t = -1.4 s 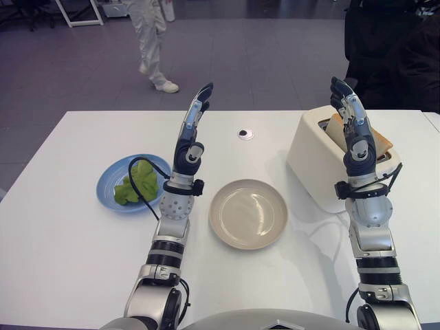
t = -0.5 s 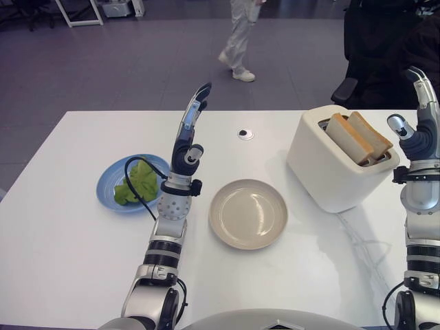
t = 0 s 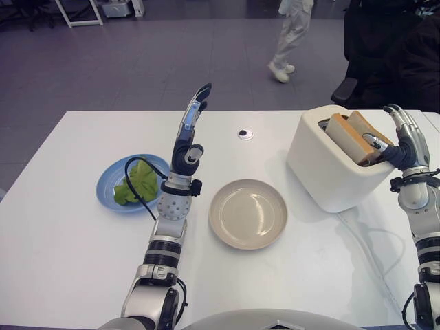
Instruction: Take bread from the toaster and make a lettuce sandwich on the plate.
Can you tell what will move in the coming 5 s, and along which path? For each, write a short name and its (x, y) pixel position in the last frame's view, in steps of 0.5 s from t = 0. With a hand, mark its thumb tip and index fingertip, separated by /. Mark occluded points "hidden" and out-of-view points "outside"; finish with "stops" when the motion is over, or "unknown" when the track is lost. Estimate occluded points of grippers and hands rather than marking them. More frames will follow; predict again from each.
slice of white bread: (360, 144) (372, 131) (384, 118) (378, 116) (302, 158) (257, 198) (245, 213) (244, 219) stops
left robot hand: (199, 147)/(210, 84) (199, 147)/(209, 84) (198, 148)/(209, 84) (192, 145)/(200, 83) (164, 134)/(160, 78) (151, 135)/(132, 92) (159, 171)/(139, 143) (163, 192)/(146, 170) (160, 181)/(140, 157) (149, 187)/(141, 164) (144, 181)/(143, 169)
right robot hand: (365, 136)/(385, 108) (383, 121)/(397, 101) (400, 107)/(410, 95) (397, 103)/(401, 97) (311, 142)/(310, 133) (260, 184)/(257, 172) (252, 201)/(254, 185) (250, 202)/(241, 170) (250, 204)/(240, 172) stops

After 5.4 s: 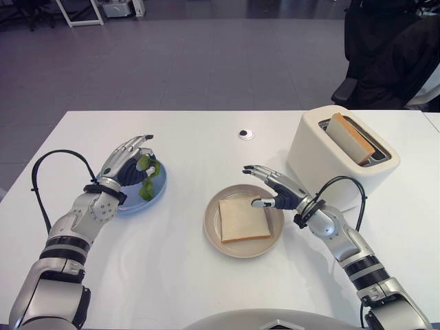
slice of white bread: (244, 219) (244, 219) (244, 219) (244, 219) (244, 219) (244, 219) (244, 219) (243, 221) (241, 221) (240, 222) (229, 231)
green lettuce leaf: (145, 175) (189, 186) (233, 197) (254, 204) (250, 193) (259, 185) (262, 202) (258, 209) (252, 211) (244, 215) (233, 225)
beige plate: (244, 221) (244, 221) (244, 221) (244, 221) (244, 221) (244, 221) (244, 221) (243, 220) (242, 219) (241, 220) (228, 228)
left robot hand: (153, 168)/(153, 157) (192, 188)/(194, 177) (231, 208)/(236, 196) (251, 210)/(257, 199) (249, 185)/(254, 175) (259, 181)/(263, 170) (257, 211)/(263, 201) (244, 225)/(251, 215) (234, 224)/(240, 214) (226, 225)/(232, 215) (222, 235)/(227, 215)
right robot hand: (252, 203)/(243, 171) (276, 185)/(264, 146) (300, 168)/(284, 120) (314, 157)/(297, 105) (315, 157)/(298, 104) (317, 155)/(300, 103) (318, 155)/(301, 103) stops

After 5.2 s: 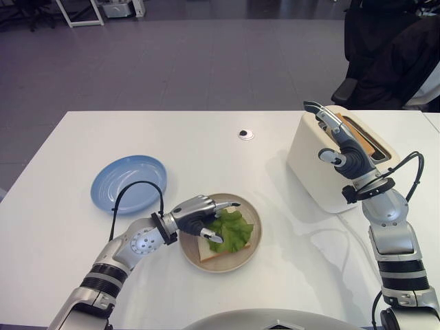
slice of white bread: (221, 236) (228, 229) stops
slice of white bread: (344, 147) (344, 147) (343, 147) (343, 148) (344, 146) (355, 130) (366, 114) (370, 109) (296, 151) (250, 203) (233, 223)
green lettuce leaf: (229, 230) (241, 221) stops
left robot hand: (222, 241)/(225, 214) (209, 244)/(233, 206) (181, 208)/(210, 156) (176, 195)/(203, 140) (179, 197)/(205, 142) (179, 196)/(205, 141) (180, 195)/(206, 142) (176, 197)/(204, 142) (147, 200)/(191, 135) (136, 242)/(208, 183) (175, 259)/(231, 215)
right robot hand: (320, 154)/(304, 104) (320, 154)/(304, 105) (340, 137)/(345, 87) (343, 144)/(359, 115) (348, 136)/(357, 127) (368, 118)/(379, 109) (386, 102)/(399, 93) (393, 95)/(404, 89) (318, 132)/(318, 123) (258, 182)/(258, 172) (235, 202)/(236, 192)

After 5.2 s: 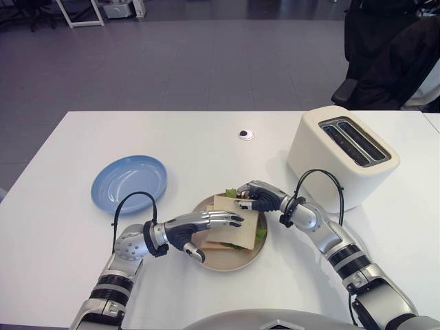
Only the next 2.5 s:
slice of white bread: (226, 228) (227, 228) (227, 227) (227, 218) (226, 196) (226, 174)
slice of white bread: (233, 223) (233, 221) (233, 220) (233, 211) (232, 189) (231, 167)
green lettuce leaf: (241, 221) (241, 220) (241, 219) (240, 210) (238, 189) (236, 168)
beige plate: (227, 232) (227, 231) (227, 231) (227, 221) (226, 197) (225, 173)
left robot hand: (203, 260)/(241, 225) (200, 275)/(227, 251) (197, 291)/(212, 277) (197, 283)/(206, 276) (201, 240)/(212, 234) (205, 198)/(218, 193)
right robot hand: (236, 203)/(238, 192) (249, 236)/(246, 227) (262, 270)/(253, 261) (266, 273)/(256, 264) (258, 231)/(253, 218) (250, 188)/(250, 172)

